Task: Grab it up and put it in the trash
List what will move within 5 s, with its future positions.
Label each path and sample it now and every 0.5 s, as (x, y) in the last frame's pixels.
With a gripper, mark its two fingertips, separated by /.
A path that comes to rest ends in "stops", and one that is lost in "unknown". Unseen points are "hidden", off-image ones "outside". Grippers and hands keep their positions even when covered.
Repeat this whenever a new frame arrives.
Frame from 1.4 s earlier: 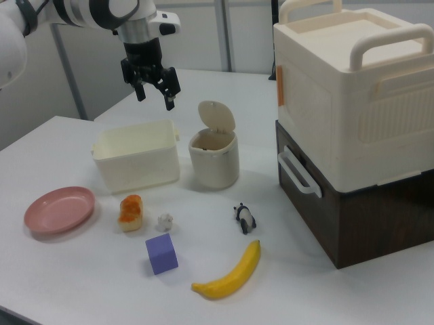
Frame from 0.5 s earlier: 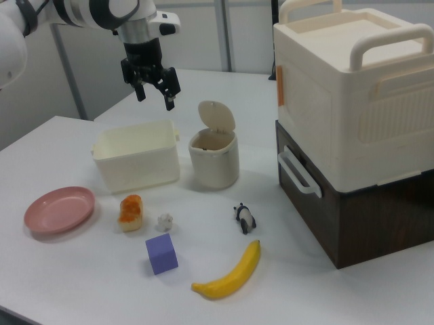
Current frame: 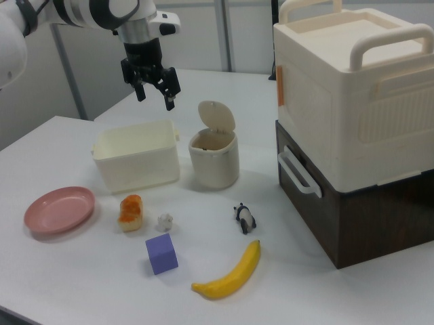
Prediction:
gripper: (170, 109)/(144, 101) (170, 109)/(144, 101) (170, 110)/(144, 102) (171, 111)/(145, 103) (173, 111)/(145, 105) (173, 124)/(145, 122) (176, 143)/(148, 144) (180, 176)/(152, 178) (176, 203)/(148, 205) (180, 210)/(152, 212) (180, 217)/(154, 219)

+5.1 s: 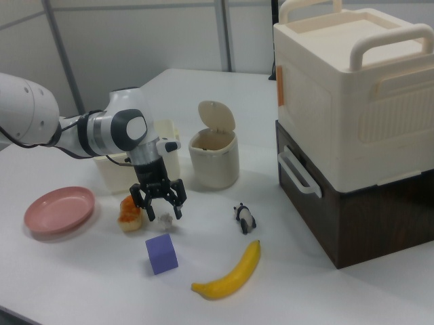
crumpled white paper ball: (165, 221) (167, 221) (169, 221) (174, 195) (183, 159) (192, 127) (202, 134) hidden hidden hidden hidden
gripper: (179, 217)/(155, 219) (178, 225)/(161, 226) (174, 227)/(167, 227) (178, 210)/(173, 211) (182, 156)/(177, 156) (196, 131)/(191, 131) (206, 137)/(202, 137) (214, 141)/(207, 140) (221, 135)/(199, 133) (205, 147)/(180, 146) (182, 120)/(154, 114)

